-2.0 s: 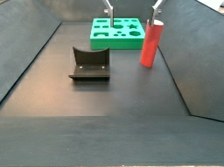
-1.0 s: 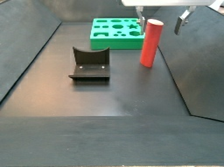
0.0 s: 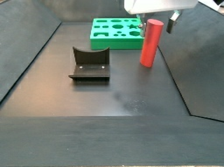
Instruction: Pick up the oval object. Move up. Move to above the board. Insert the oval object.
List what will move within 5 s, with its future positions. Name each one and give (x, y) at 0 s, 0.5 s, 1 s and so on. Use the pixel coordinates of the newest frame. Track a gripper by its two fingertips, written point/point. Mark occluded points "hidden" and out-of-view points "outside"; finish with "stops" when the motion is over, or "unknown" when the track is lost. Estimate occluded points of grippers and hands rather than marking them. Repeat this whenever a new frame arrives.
red oval peg: (152, 43) (152, 43) (151, 43) (153, 38) (154, 33) (156, 28) (160, 17) (162, 10) (163, 5) hidden hidden
gripper: (143, 36)/(166, 33) (141, 41)/(161, 37) (146, 42)/(155, 40) (147, 42)/(157, 40) (148, 37)/(157, 35) (151, 25)/(161, 24) (155, 5)/(166, 4) outside outside outside outside

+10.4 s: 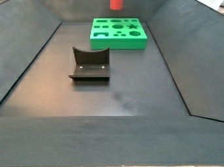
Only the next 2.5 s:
red oval peg: (116, 5) (117, 6) (116, 7) (115, 9) (116, 9) (116, 11)
gripper: outside outside outside outside outside (115, 1)/(115, 3)

